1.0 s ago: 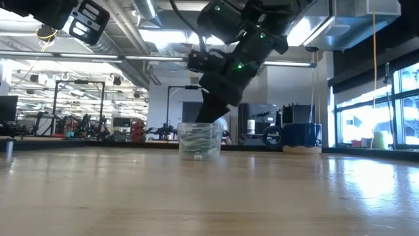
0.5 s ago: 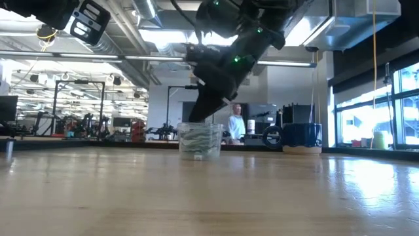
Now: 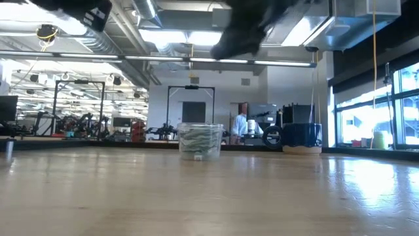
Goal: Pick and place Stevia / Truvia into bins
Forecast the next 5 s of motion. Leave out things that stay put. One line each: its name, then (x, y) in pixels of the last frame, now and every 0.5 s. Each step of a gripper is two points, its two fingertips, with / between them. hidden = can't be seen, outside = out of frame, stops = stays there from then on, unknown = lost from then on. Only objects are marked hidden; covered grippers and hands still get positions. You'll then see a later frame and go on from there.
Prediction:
robot's left gripper: outside (121, 22)/(119, 20) (113, 39)/(112, 37) (108, 47)/(107, 46) (111, 61)/(110, 60) (112, 66)/(112, 64) (109, 71)/(110, 71) stops
robot's right gripper: (211, 59)/(213, 63) (282, 49)/(281, 54) (312, 56)/(310, 62) (324, 55)/(321, 61) (325, 56)/(323, 62) (325, 60)/(322, 64) (326, 74)/(330, 75) stops

